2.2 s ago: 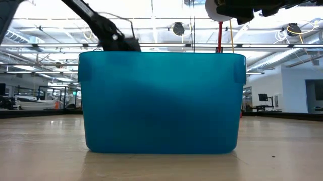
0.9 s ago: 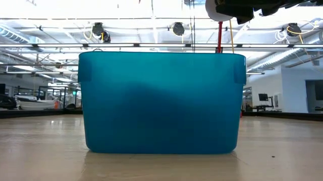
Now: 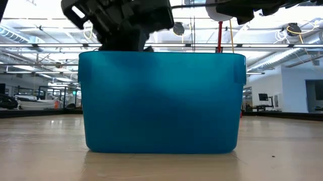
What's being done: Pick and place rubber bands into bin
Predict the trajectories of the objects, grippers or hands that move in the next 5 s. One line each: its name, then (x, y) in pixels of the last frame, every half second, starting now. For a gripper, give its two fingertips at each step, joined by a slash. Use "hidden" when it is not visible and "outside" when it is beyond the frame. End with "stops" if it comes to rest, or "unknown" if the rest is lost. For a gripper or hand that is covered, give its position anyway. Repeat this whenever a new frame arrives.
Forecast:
robot's left gripper: (152, 88)/(151, 87) (152, 87)/(151, 86) (151, 73)/(143, 63) outside outside outside (78, 5)/outside (66, 4)/outside (75, 19)/(66, 7) (81, 33)/(76, 25) (83, 39)/(81, 33)
robot's right gripper: (223, 4)/(216, 11) (223, 4)/(217, 11) (223, 5)/(217, 11) (222, 3)/(216, 6) (228, 2)/(222, 8) (247, 5)/(240, 12) (263, 17)/(254, 24) (271, 14)/(262, 22) (270, 28)/(261, 35) (260, 35)/(255, 39) (253, 44)/(251, 46)

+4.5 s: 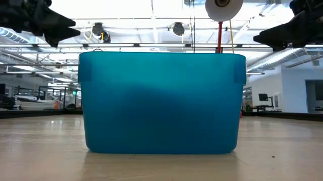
robot's left gripper: (81, 33)/(76, 25) (83, 39)/(81, 33) (85, 45)/(84, 38) (89, 60)/(88, 54) stops
robot's right gripper: (260, 35)/(255, 39) (253, 44)/(251, 46) (252, 45)/(250, 48) (248, 51)/(246, 54) stops

